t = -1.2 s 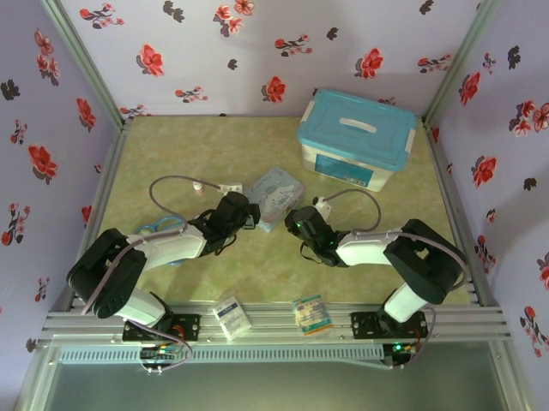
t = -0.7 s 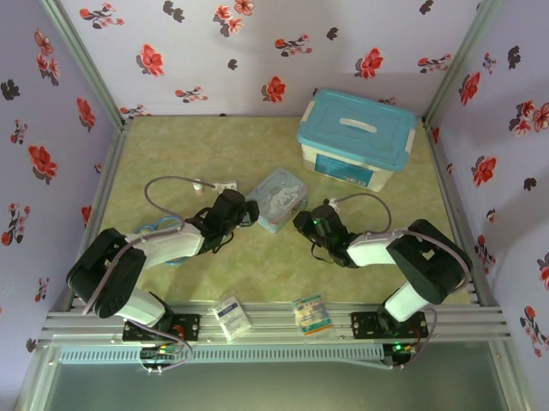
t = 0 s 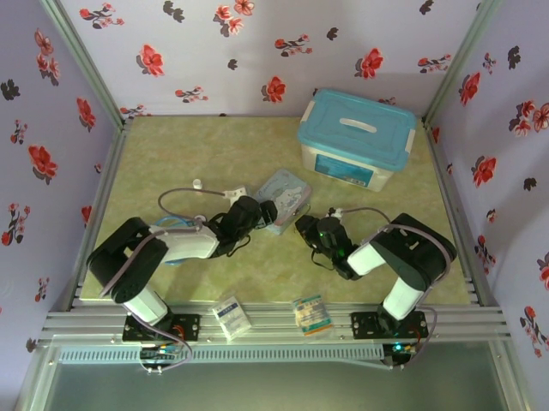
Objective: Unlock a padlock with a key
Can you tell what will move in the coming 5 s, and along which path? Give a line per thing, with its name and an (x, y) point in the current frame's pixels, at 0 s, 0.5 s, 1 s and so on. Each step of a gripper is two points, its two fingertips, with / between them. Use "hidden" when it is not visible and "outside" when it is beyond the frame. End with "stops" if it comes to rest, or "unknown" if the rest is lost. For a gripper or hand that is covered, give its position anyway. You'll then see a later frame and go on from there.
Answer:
small cartoon tin box: (281, 200) (285, 200) (291, 198) (297, 200) (302, 201) (306, 202) (313, 200) (312, 198) (301, 193) (290, 188) (284, 188)
brass long-shackle padlock: (303, 218) (307, 216) (312, 215) (317, 216) (322, 218) (326, 219) (333, 221) (340, 225) (340, 235) (340, 245) (345, 245)
robot's left gripper: (246, 217)/(266, 206) (249, 211)/(259, 204) (249, 207)/(258, 199) (250, 193)/(269, 186) (276, 206)/(300, 216) (284, 207)/(309, 220) (288, 210)/(309, 221) (289, 212)/(309, 221) (279, 205)/(300, 212) (256, 194)/(278, 198) (244, 194)/(267, 199)
robot's right gripper: (299, 218)/(302, 222) (306, 213)/(309, 218) (312, 213)/(315, 218) (317, 212)/(320, 217) (321, 216)/(324, 221) (321, 220)/(324, 225) (330, 221)/(334, 226) (339, 214)/(341, 220) (334, 218)/(338, 223) (331, 238)/(337, 242) (325, 239)/(330, 243)

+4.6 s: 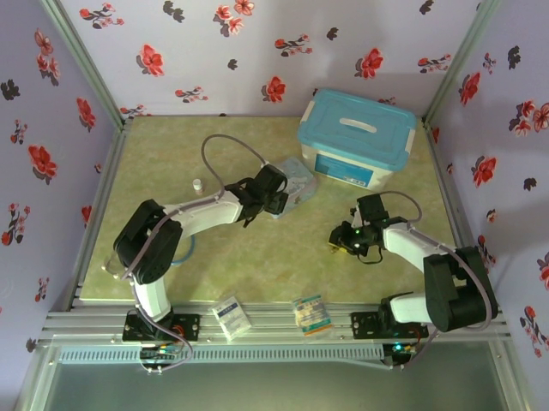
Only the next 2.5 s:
brass long-shackle padlock: (341, 247) (346, 244) (351, 242) stops
small padlock key: (334, 251) (341, 252) (348, 253) (351, 254) stops
robot's left gripper: (253, 194)/(275, 198) (244, 193)/(267, 198) (234, 191)/(261, 196) (209, 175)/(241, 176) (141, 205)/(172, 197) (146, 203)/(173, 194)
robot's right gripper: (331, 240)/(337, 243) (328, 241)/(333, 245) (344, 245)/(352, 247) (345, 239)/(365, 241) (383, 197)/(412, 207) (375, 190)/(404, 197)

